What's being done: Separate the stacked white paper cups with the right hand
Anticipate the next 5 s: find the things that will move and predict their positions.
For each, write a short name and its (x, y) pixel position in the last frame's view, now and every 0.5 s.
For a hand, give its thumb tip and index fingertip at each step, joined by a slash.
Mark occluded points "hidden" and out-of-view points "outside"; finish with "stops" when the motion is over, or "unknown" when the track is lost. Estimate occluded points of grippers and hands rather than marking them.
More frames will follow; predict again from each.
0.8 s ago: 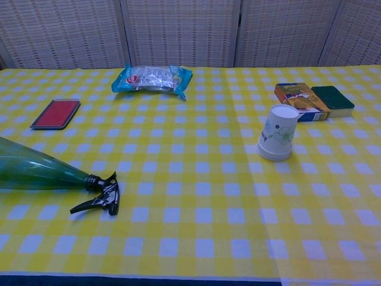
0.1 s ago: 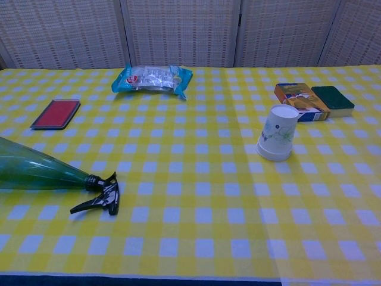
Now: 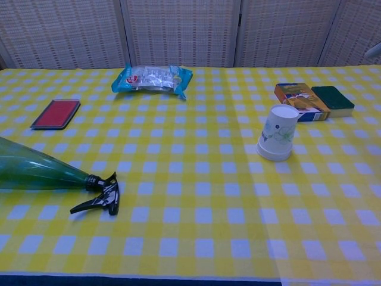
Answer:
white paper cup with flower print: (279, 129) (279, 129) (279, 129) (279, 129) (278, 126) (275, 113) (270, 80) (240, 98) (227, 122) (226, 131) (226, 134)
white paper cup with fern print: (277, 136) (277, 136) (277, 136) (277, 136) (276, 133) (272, 127) (267, 132) stops
right robot hand: (380, 89)/(366, 56) (334, 103)/(310, 72) (302, 114)/(274, 87) (293, 121)/(270, 99) (288, 120)/(269, 103) (284, 105)/(270, 92) (282, 71)/(266, 57) (248, 90)/(235, 76) (232, 115)/(220, 101) (229, 125)/(218, 112) (234, 125)/(212, 92)

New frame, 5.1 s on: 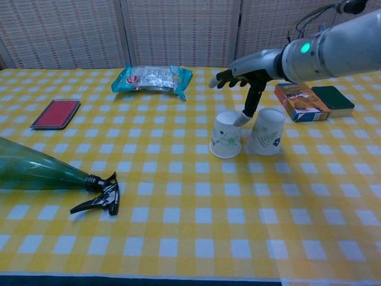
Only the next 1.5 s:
right robot hand: (235, 125)/(211, 86) (283, 89)/(251, 36) outside outside

